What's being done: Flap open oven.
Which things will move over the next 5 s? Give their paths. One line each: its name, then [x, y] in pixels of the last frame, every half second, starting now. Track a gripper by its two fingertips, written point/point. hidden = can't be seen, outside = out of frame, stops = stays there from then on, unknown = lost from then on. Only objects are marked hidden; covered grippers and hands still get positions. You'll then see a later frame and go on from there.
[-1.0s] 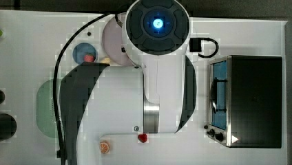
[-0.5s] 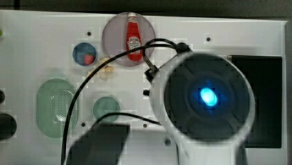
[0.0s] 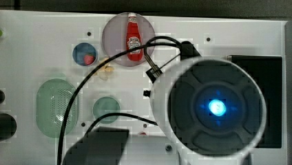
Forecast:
blue oven door with black handle: hidden hidden [219, 94] [219, 94] [219, 94] [219, 94] [218, 94] [218, 94] [217, 94] [206, 94] [195, 94]
gripper: [173, 103]/[161, 87] [173, 104]/[167, 95] [192, 105]/[183, 99] [228, 106]/[219, 103] [244, 103]/[235, 101] [234, 100]/[226, 99] [229, 100]/[221, 99] [228, 99]/[220, 99] [216, 97]/[209, 97] [200, 93]/[193, 93] [179, 96]/[174, 97]

